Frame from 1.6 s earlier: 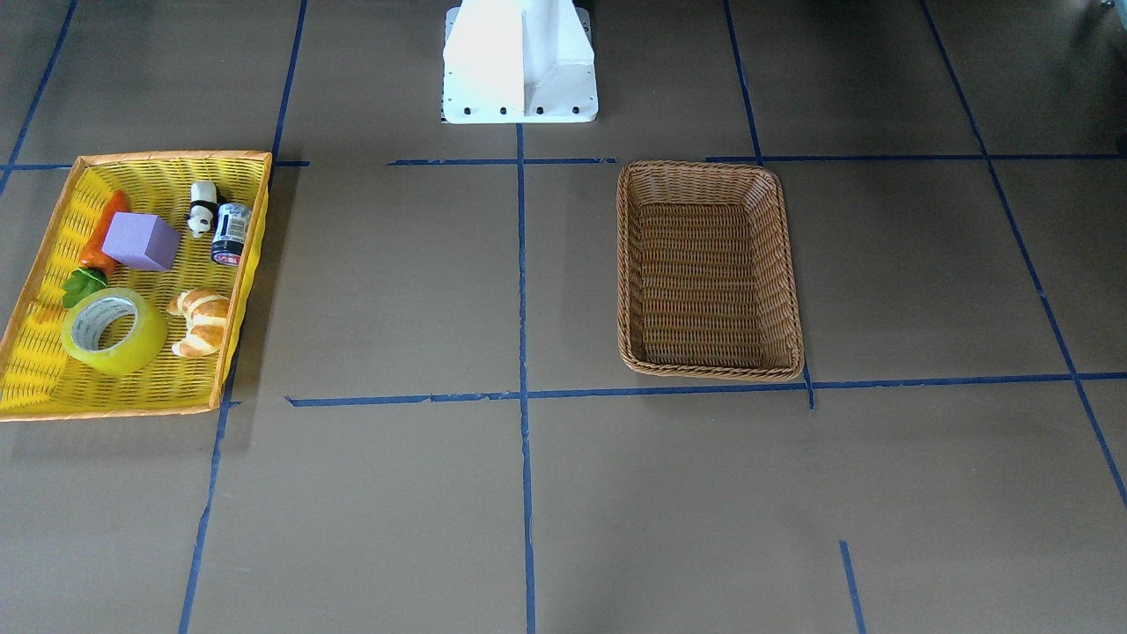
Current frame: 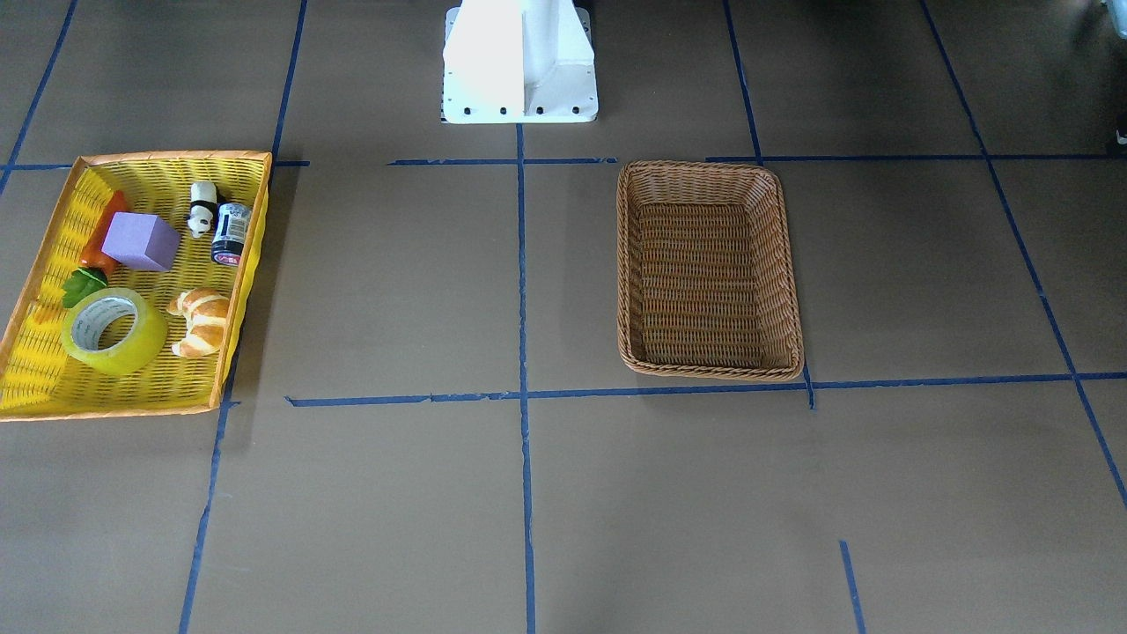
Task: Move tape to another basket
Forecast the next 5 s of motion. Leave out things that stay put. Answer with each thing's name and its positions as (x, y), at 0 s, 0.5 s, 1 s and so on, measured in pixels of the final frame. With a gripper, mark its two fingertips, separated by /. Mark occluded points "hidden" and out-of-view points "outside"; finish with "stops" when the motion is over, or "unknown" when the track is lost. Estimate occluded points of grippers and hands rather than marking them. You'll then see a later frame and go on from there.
yellow tape roll: (115, 331) (115, 331) (115, 331) (115, 331) (115, 331) (111, 333) (104, 337) (97, 341) (138, 328) (184, 312) (231, 296)
robot's left gripper: outside/(1109, 151) outside/(1109, 152) outside/(1109, 153) outside/(1108, 152) outside/(1108, 153) outside/(1108, 153) outside/(1108, 153) outside/(1109, 153) outside/(1120, 182) outside/(1107, 216) (1048, 253)/(984, 231)
robot's right gripper: outside outside (35, 327)/outside (66, 330)/outside (90, 330)/(17, 358) (101, 332)/(38, 358) (81, 344)/(66, 350) (61, 354)/(46, 360) (78, 359)/(62, 364) (119, 338)/(103, 342) (199, 304)/(184, 307)

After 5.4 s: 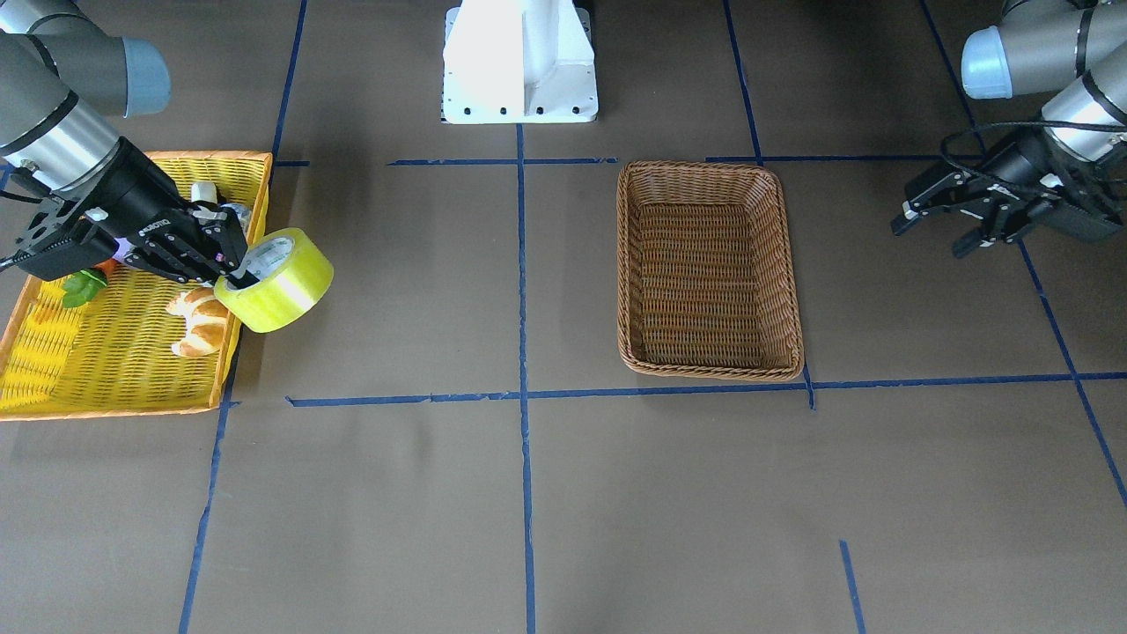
yellow tape roll: (275, 280) (334, 214) (355, 145) (376, 77) (405, 39) (435, 5) hidden hidden hidden hidden hidden
robot's left gripper: (950, 250)/(895, 229) (864, 219)/(822, 192) (740, 162)/(706, 120) (632, 77)/(600, 19) (582, 5)/outside outside outside outside outside outside outside
robot's right gripper: (251, 288)/(238, 292) (324, 221)/(314, 229) (360, 150)/(353, 162) (379, 99)/(375, 112) (411, 58)/(408, 73) (452, 11)/(450, 27) outside outside stops

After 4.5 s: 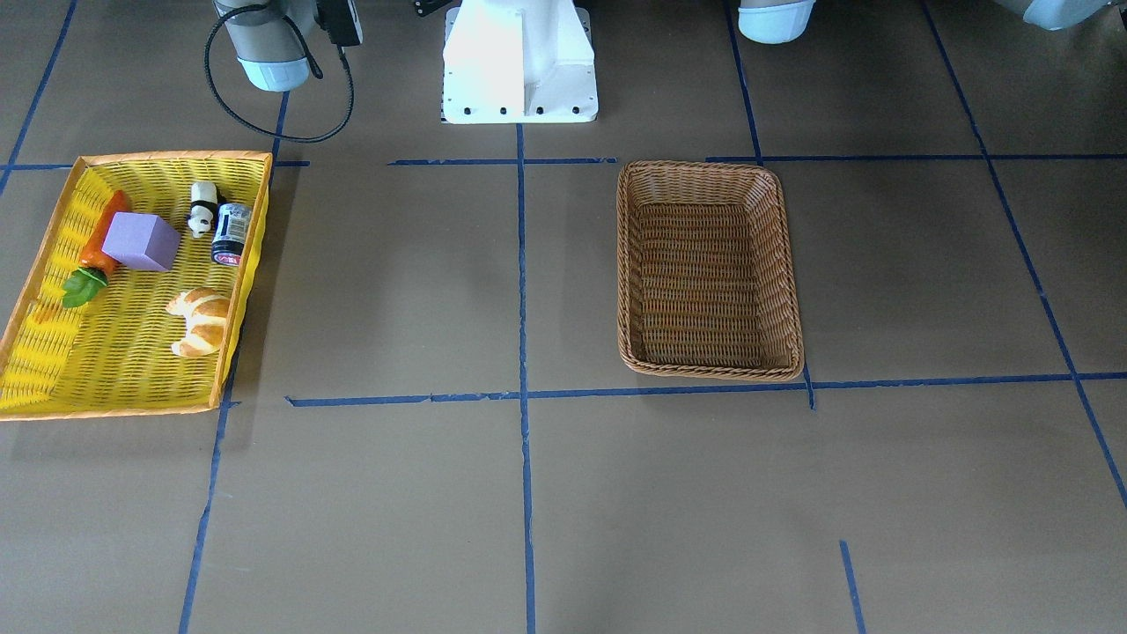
robot's left gripper: outside outside outside outside outside outside outside outside outside outside (542, 81)/(535, 71)
robot's right gripper: outside outside outside outside outside outside outside outside outside/(466, 13) (464, 19)/(448, 81) (406, 124)/(368, 162)

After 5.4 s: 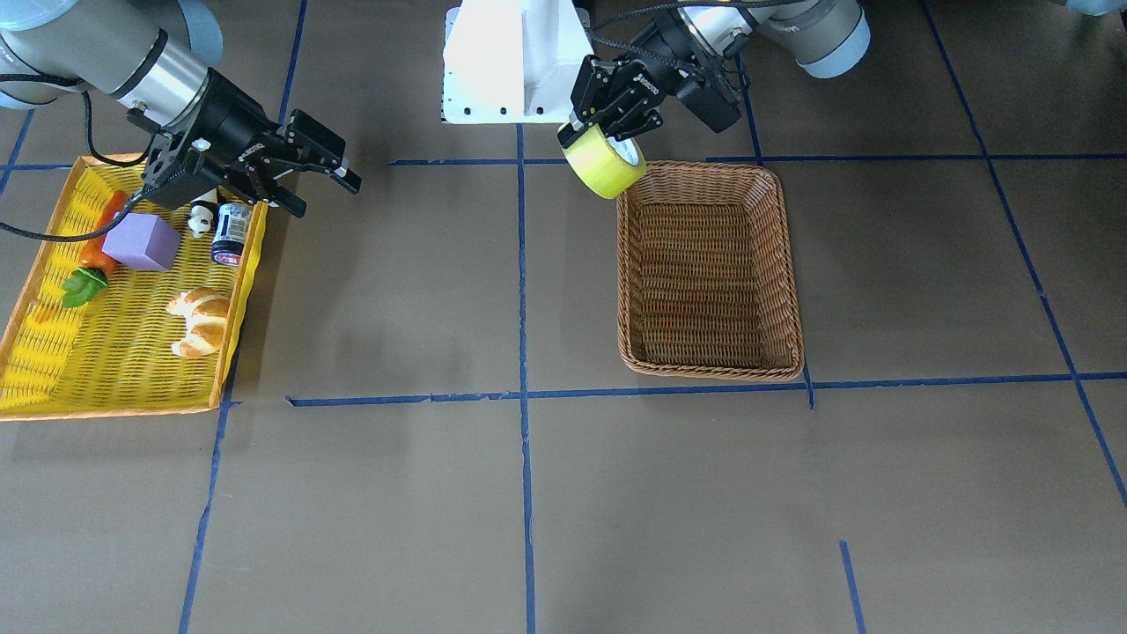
yellow tape roll: (604, 158) (665, 206) (707, 242) (702, 249) (698, 256) stops
robot's left gripper: (575, 148)/(566, 142) (640, 210)/(628, 208) (679, 245)/(667, 244) (682, 254)/(658, 252) (738, 256)/(677, 242) (884, 276)/(819, 252) (1068, 254)/(997, 234) outside/(1097, 188) outside/(1113, 177) outside/(1125, 176) outside/(1125, 177)
robot's right gripper: (356, 184)/(304, 208) (274, 221)/(204, 237) (153, 229)/(71, 252) (116, 222)/(32, 248) (71, 219)/outside outside outside stops

